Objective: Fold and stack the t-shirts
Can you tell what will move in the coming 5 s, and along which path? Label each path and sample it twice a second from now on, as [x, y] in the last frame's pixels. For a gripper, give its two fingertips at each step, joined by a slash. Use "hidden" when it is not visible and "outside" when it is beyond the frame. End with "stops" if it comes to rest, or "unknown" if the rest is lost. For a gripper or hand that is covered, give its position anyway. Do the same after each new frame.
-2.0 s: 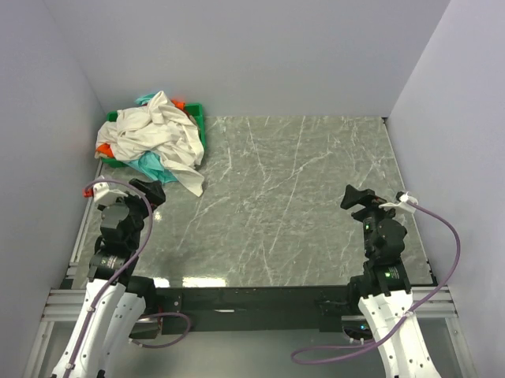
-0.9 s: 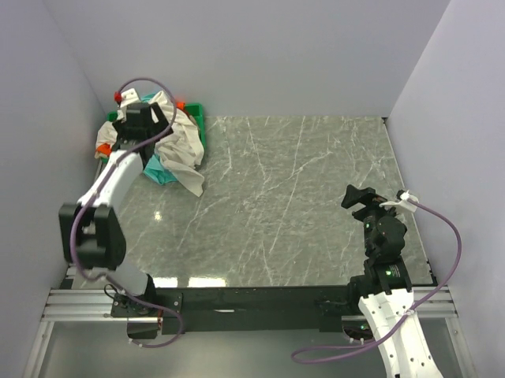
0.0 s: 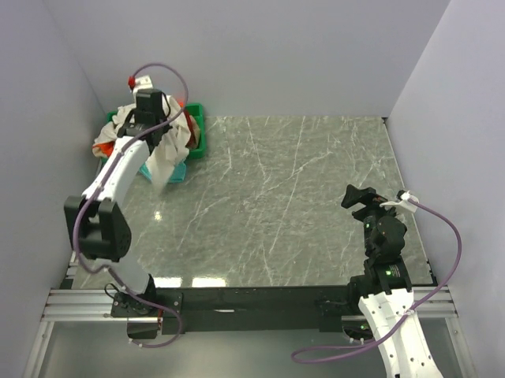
cream t-shirt: [153, 134] [202, 125] [225, 190] [226, 190] [226, 190] [226, 190] [226, 189] [230, 187] [257, 195] [290, 200] [314, 145]
robot's left gripper: [159, 124]/[160, 124] [176, 79]/[177, 79] [210, 153]/[233, 150] [183, 205]/[207, 197] [176, 226]/[198, 215] [176, 228]/[197, 217] [185, 225]/[192, 221] [180, 193]/[180, 193] [135, 164]/[135, 164] [167, 155]/[167, 155] [209, 77]/[209, 77]
robot's right gripper: [350, 185]/[370, 196] [349, 185]/[370, 196] [345, 186]/[365, 196] [285, 206]/[302, 207] [251, 214]/[266, 213] [244, 212]/[259, 212] [247, 218]/[254, 218] [273, 183]/[273, 183] [353, 156]/[353, 156] [381, 145]/[381, 145] [396, 106]/[396, 106]

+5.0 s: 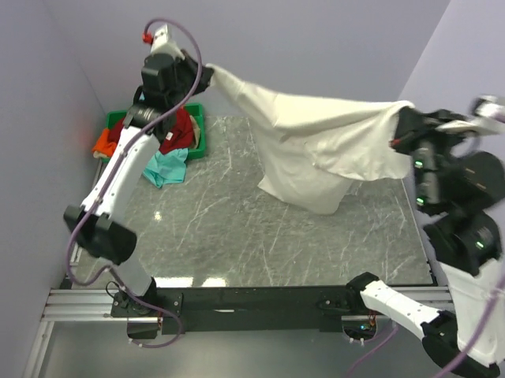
cream t-shirt: [316, 140] [265, 164] [257, 186] [256, 187] [259, 185] [267, 177] stops
robot's left gripper: [211, 70]/[211, 70] [185, 92]/[204, 80] [204, 162]/[228, 156] [200, 201]/[223, 195] [209, 190]/[231, 184] [222, 167]/[243, 162] [220, 165]/[243, 164] [188, 209]/[211, 203] [185, 232]/[202, 226] [186, 233]/[199, 229] [188, 230]/[196, 227]
robot's right gripper: [404, 103]/[404, 103] [291, 153]/[291, 153] [273, 188]/[291, 190] [282, 192]/[300, 197] [284, 201]/[299, 207] [281, 196]/[295, 203] [281, 195]/[294, 201] [287, 182]/[301, 188] [292, 185]/[306, 191] [294, 188]/[308, 194] [295, 189]/[309, 195]

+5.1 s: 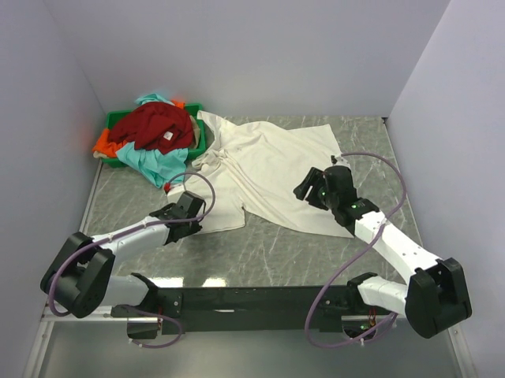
cream t-shirt: [267, 174] [266, 174] [264, 172] [262, 172] [262, 172] [262, 172] [263, 172] [263, 172] [262, 171] [259, 169] [257, 197]
robot's left gripper: [190, 228]/[195, 226] [190, 225]/[190, 225] [164, 192]/[164, 192] [153, 187]/[153, 187] [154, 190]/[154, 190] [158, 189]/[158, 189] [160, 190]/[160, 190] [158, 191]/[158, 191] [162, 191]/[162, 191] [158, 161]/[158, 161] [100, 131]/[100, 131]
robot's right gripper: [295, 190]/[310, 196] [295, 190]/[310, 196] [292, 206]/[305, 211] [270, 204]/[283, 207] [291, 206]/[306, 211] [320, 224]/[334, 232] [329, 236]/[333, 239] [328, 235]/[328, 235] [329, 225]/[329, 225] [345, 182]/[345, 182] [420, 159]/[420, 159]

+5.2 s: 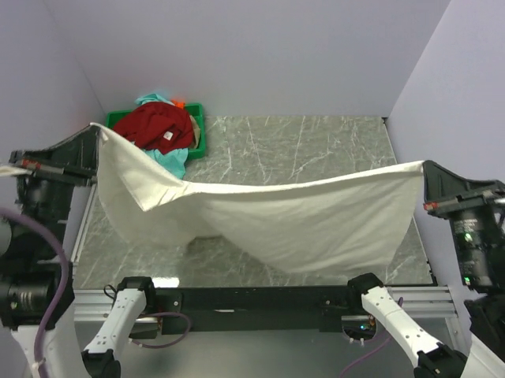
cream t-shirt: [256, 211] [266, 191] [254, 156] [244, 210] [261, 227] [273, 215] [276, 209] [276, 209] [277, 207] [278, 199] [278, 196]
robot's left gripper: [97, 121]/[97, 121] [174, 103]/[174, 103] [113, 89]/[113, 89] [26, 116]/[26, 116] [205, 87]/[213, 83] [220, 131]/[242, 125] [200, 184]/[223, 178] [200, 200]/[222, 195] [206, 186]/[228, 180] [209, 168]/[229, 161] [211, 167]/[232, 161]
robot's right gripper: [425, 154]/[425, 154] [371, 124]/[371, 124] [423, 121]/[423, 121] [497, 137]/[497, 137] [389, 122]/[389, 122] [361, 131]/[378, 139] [324, 177]/[338, 185] [319, 193]/[332, 201] [318, 195]/[331, 203] [318, 184]/[331, 192] [319, 176]/[330, 183]

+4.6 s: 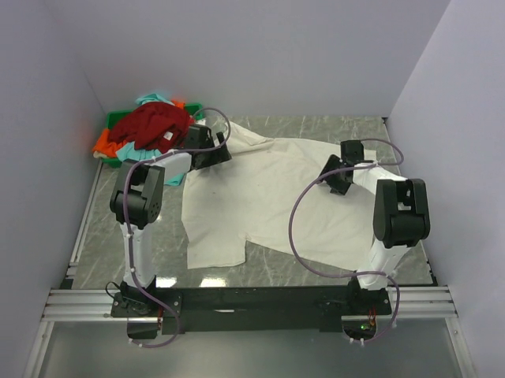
cream t-shirt: [279, 196] [278, 196] [278, 196] [278, 195] [279, 187] [280, 183] stops
robot's left gripper: [210, 164]/[231, 158] [212, 169]/[233, 164] [202, 195]/[224, 190] [201, 190]/[222, 184] [202, 173]/[222, 166] [200, 171]/[221, 165] [174, 207]/[195, 199] [176, 230]/[189, 223] [175, 239]/[186, 234] [179, 237]/[185, 235] [185, 235]/[185, 235]
robot's right gripper: [318, 182]/[330, 190] [319, 173]/[331, 179] [305, 201]/[317, 206] [301, 204]/[313, 209] [299, 192]/[311, 198] [298, 185]/[310, 191] [303, 177]/[315, 182] [307, 184]/[318, 189] stops

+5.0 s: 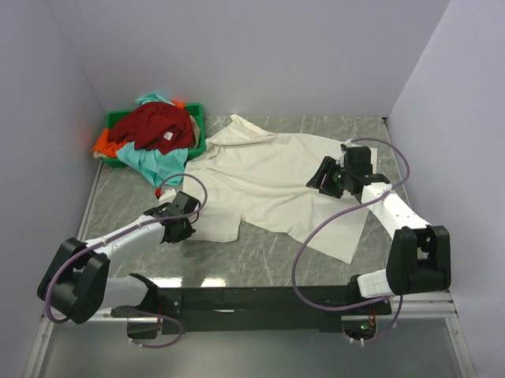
robot's left gripper: [185, 235]/[185, 235] [180, 214]/[180, 214] [166, 202]/[166, 202] [159, 198]/[159, 198] [163, 195]/[163, 195] [170, 194]/[170, 194] [174, 192]/[174, 192] [175, 192]/[175, 192] [176, 193]/[176, 193] [176, 197]/[176, 197] [183, 206]/[183, 206]
robot's right gripper: [308, 184]/[319, 190] [298, 188]/[309, 192] [283, 206]/[295, 209] [273, 202]/[284, 205] [293, 208]/[305, 211] [319, 244]/[330, 249] [325, 259]/[331, 262] [324, 263]/[330, 266] [326, 264]/[326, 264] [332, 258]/[332, 258] [341, 259]/[341, 259]

